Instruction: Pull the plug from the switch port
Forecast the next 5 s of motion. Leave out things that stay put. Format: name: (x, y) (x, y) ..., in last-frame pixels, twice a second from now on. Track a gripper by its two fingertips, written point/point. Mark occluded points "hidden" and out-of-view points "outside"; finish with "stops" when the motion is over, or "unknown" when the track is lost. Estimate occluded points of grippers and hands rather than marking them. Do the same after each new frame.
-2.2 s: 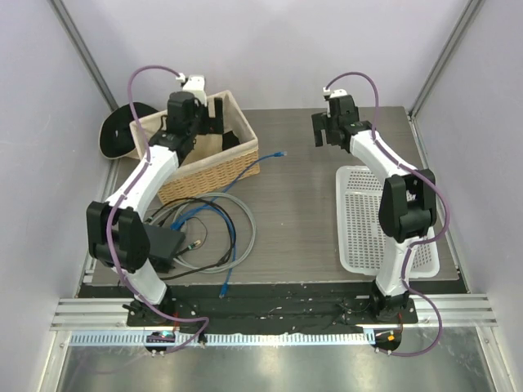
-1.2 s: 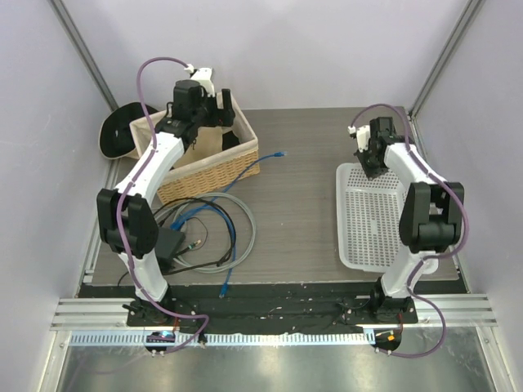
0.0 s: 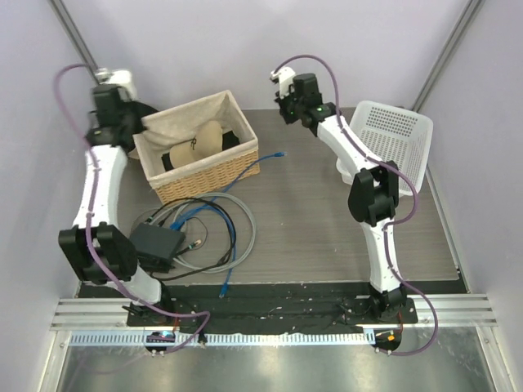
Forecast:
lined wicker basket: (196, 147) (203, 142) (223, 131) (243, 120) stops
black network switch: (155, 241) (155, 241) (155, 241) (155, 241) (155, 241) (155, 241) (157, 238) (160, 234) (184, 225) (208, 217) (227, 213)
black power adapter: (152, 262) (152, 262) (152, 262) (152, 262) (152, 262) (152, 262) (152, 262) (152, 262) (156, 255) (169, 243) (180, 233)
black network cable: (199, 237) (199, 237) (199, 237) (199, 237) (199, 240) (199, 241) (201, 240) (204, 239) (219, 238) (233, 238) (242, 238)
blue network cables: (222, 218) (222, 217) (222, 216) (222, 215) (222, 215) (222, 215) (224, 214) (228, 213) (249, 211) (266, 213) (275, 216)
coiled grey cable: (204, 233) (205, 232) (206, 232) (206, 232) (206, 232) (206, 232) (208, 232) (212, 231) (234, 232) (257, 236) (273, 241)
robot's left gripper: (137, 120)/(139, 119) (136, 176)/(136, 176) (183, 129)/(183, 129) (148, 123)/(171, 113) (104, 196)/(132, 187) (114, 242)/(142, 235) (135, 248)/(156, 242) (138, 241)/(155, 235) (166, 228)/(182, 226) (191, 219)/(207, 215) (213, 212)/(229, 209)
robot's right gripper: (284, 112)/(285, 111) (275, 120)/(276, 120) (296, 118)/(296, 118) (304, 110)/(304, 110) (292, 130)/(318, 119) (285, 148)/(309, 139) (299, 151)/(324, 137) (308, 159)/(333, 146) (314, 171)/(340, 157) (319, 172)/(345, 158) (319, 173)/(346, 159)

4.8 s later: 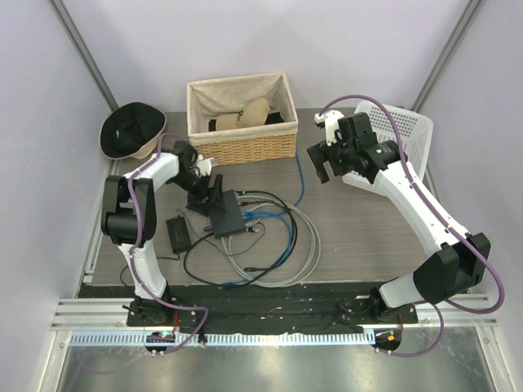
black network switch: (226, 213) (229, 213) (230, 213) (246, 207) stops
black power adapter: (179, 234) (181, 231) (182, 230) (194, 218) (199, 214) stops
black network cable: (241, 238) (243, 238) (244, 238) (253, 236) stops
blue network cables: (274, 216) (276, 216) (276, 216) (286, 220) stops
coiled grey cable: (272, 240) (274, 241) (275, 242) (283, 245) stops
robot's left gripper: (209, 214)/(226, 211) (206, 204)/(224, 203) (205, 215)/(224, 211) (237, 200)/(254, 197) (213, 176)/(234, 179) (211, 168)/(231, 172) (206, 194)/(220, 207) (219, 197)/(227, 214) (222, 201)/(226, 217) (229, 207)/(229, 218) (232, 214)/(232, 220)
robot's right gripper: (319, 173)/(346, 159) (320, 175)/(346, 160) (314, 179)/(339, 164) (311, 173)/(335, 157) (297, 157)/(321, 144) (291, 153)/(314, 141) (284, 182)/(284, 182) (262, 201)/(262, 201) stops

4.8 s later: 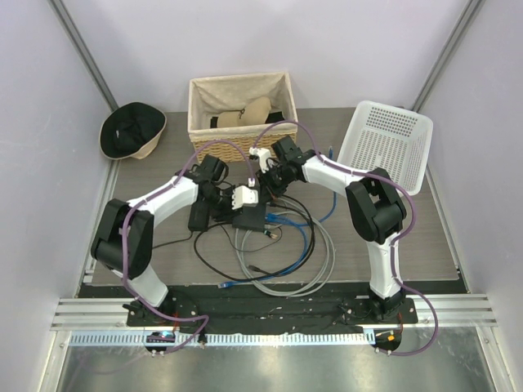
robot's left gripper: (232, 212)/(232, 220) (232, 218)/(232, 219) (232, 220)/(232, 220) (233, 220)/(233, 220) (233, 222)/(233, 223) (232, 225)/(232, 225) (227, 224)/(227, 224) stops
robot's right gripper: (261, 202)/(262, 202) (262, 203)/(262, 203) (262, 203)/(262, 203) (263, 204)/(263, 203) (265, 205)/(265, 205) (265, 205)/(265, 205) (268, 210)/(268, 210) (269, 213)/(269, 213) (270, 210)/(270, 210) (246, 219)/(246, 219) (249, 216)/(249, 216)

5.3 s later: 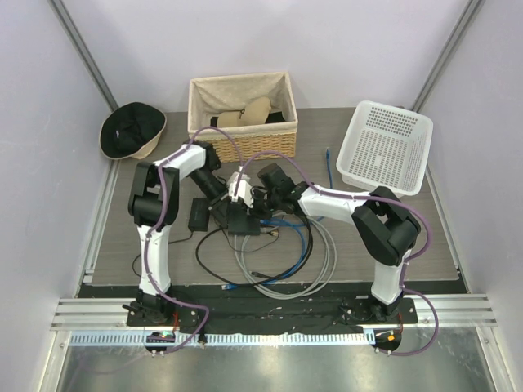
black network cable: (255, 241) (253, 240) (252, 241) (253, 239) (263, 230) (265, 229) (267, 228) (268, 230) stops
blue network cables: (288, 223) (287, 222) (283, 221) (283, 220) (290, 213) stops
coiled grey cable: (285, 250) (284, 249) (284, 248) (286, 248) (292, 229) stops
robot's left gripper: (226, 225)/(226, 226) (224, 223)/(224, 223) (214, 225)/(214, 225) (219, 222)/(219, 223) (226, 221)/(226, 221) (228, 221)/(228, 221) (233, 227)/(233, 227) (236, 229)/(236, 229) (233, 235)/(233, 235) (219, 222)/(219, 222) (205, 227)/(208, 230)
robot's right gripper: (248, 216)/(249, 216) (249, 218)/(249, 218) (255, 224)/(255, 223) (262, 228)/(262, 228) (246, 221)/(246, 221) (244, 220)/(244, 220) (245, 208)/(246, 208) (252, 209)/(252, 209) (252, 210)/(252, 210) (261, 199)/(264, 193) (272, 174)/(280, 165)

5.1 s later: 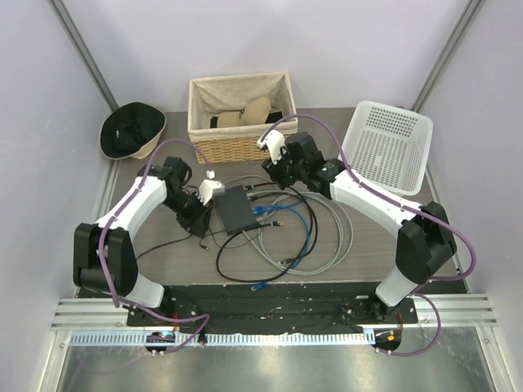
black power adapter: (200, 214) (200, 214) (200, 214) (200, 214) (197, 214) (200, 218) (203, 222) (201, 224) (162, 217) (201, 195) (189, 205)
robot's left gripper: (203, 233)/(205, 236) (179, 236)/(179, 236) (172, 180)/(186, 188) (187, 196)/(212, 203) (189, 204)/(203, 207) (191, 211)/(207, 212) (198, 215)/(215, 217) (198, 218)/(212, 222) (154, 207)/(169, 214) (198, 194)/(213, 196) (178, 198)/(201, 203)
robot's right gripper: (273, 177)/(281, 168) (276, 185)/(285, 175) (280, 169)/(294, 162) (278, 179)/(293, 172) (271, 181)/(285, 172) (261, 190)/(273, 180) (261, 190)/(273, 179) (263, 194)/(276, 183) (264, 194)/(276, 183) (275, 194)/(289, 181) (279, 198)/(290, 186)

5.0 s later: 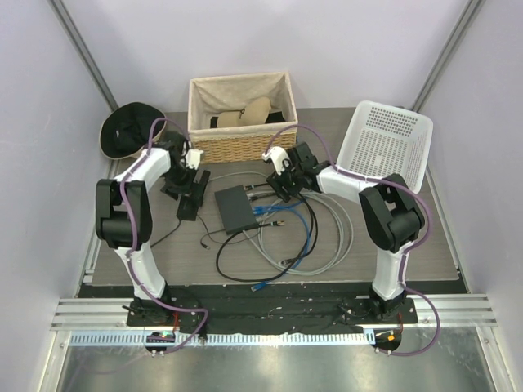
black network cable: (267, 233) (265, 239) (263, 246) stops
blue network cables: (288, 213) (287, 219) (287, 225) stops
coiled grey cable: (293, 228) (296, 237) (298, 247) stops
robot's left gripper: (178, 198)/(201, 204) (198, 181)/(219, 187) (224, 200)/(233, 201) (232, 204)/(232, 204) (232, 208)/(232, 208) (232, 210)/(232, 210) stops
robot's right gripper: (279, 196)/(290, 183) (290, 224)/(301, 209) (269, 188)/(279, 175) (265, 195)/(271, 190) (266, 192)/(271, 187) (262, 196)/(267, 194) (258, 195)/(262, 195) (254, 191)/(257, 192) (255, 192)/(258, 193) stops

